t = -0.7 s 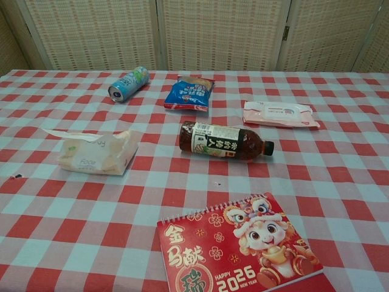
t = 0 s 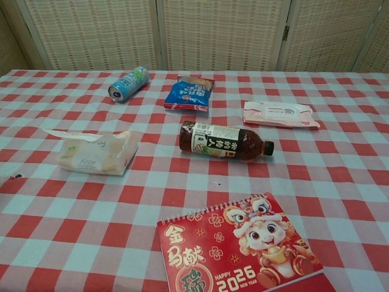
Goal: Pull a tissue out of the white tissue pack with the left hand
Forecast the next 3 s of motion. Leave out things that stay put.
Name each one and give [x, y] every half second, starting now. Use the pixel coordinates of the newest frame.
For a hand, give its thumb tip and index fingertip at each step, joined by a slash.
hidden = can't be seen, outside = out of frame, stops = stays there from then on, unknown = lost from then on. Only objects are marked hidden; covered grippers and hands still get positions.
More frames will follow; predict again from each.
white tissue sheet: [82, 138] [82, 138] [83, 138] [90, 130] [87, 110] [66, 91] [26, 94]
left robot hand: outside [30, 161]/[60, 120] [60, 147]/[76, 126] [73, 120]/[81, 114] [64, 82]/[73, 77] [42, 52]/[51, 48] [9, 55]/[18, 51]

